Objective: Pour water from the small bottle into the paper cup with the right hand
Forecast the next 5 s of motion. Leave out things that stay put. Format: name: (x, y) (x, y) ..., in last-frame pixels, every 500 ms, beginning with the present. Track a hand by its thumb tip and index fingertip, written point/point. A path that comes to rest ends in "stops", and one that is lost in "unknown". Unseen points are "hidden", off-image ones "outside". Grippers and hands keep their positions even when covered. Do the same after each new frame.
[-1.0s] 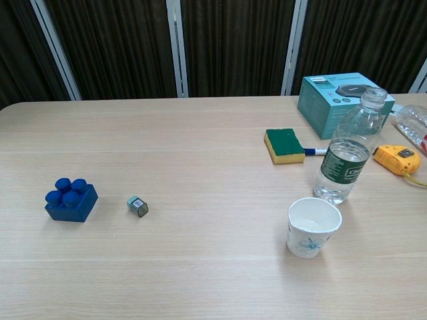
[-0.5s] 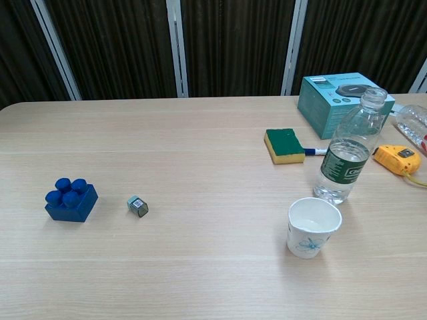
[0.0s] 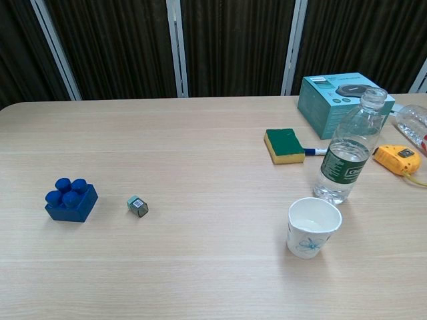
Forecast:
clear water bottle with green label: (350, 150) (350, 150) (350, 150) (348, 149) (349, 149) (367, 140) (398, 142) (408, 157) (394, 162) (384, 166) (380, 165)
right robot hand: outside (415, 183)/(390, 128) (363, 176)/(348, 121) (340, 166)/(331, 117) (329, 158)/(328, 124) (344, 152)/(345, 120) (376, 166)/(367, 119) (387, 184)/(366, 133) (378, 191)/(353, 142) (372, 194)/(344, 148) (371, 193)/(341, 148)

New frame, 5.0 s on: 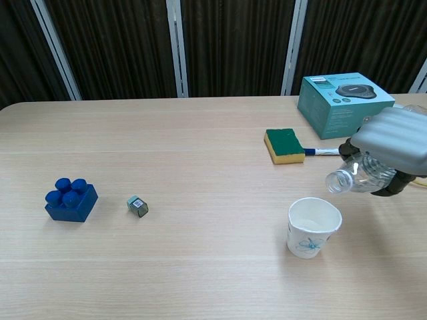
clear water bottle with green label: (380, 165) (381, 161) (381, 158) (380, 159) (382, 157) (377, 152) (365, 133) (352, 137) (343, 141) (343, 143) (344, 144)
right robot hand: (371, 193)/(341, 148) (374, 189)/(342, 144) (378, 184)/(342, 141) (378, 184)/(341, 141) (380, 183)/(344, 140) (363, 179)/(343, 132) (340, 151)/(342, 107) (327, 145)/(335, 110) (320, 148)/(331, 102) (335, 159)/(337, 99) outside

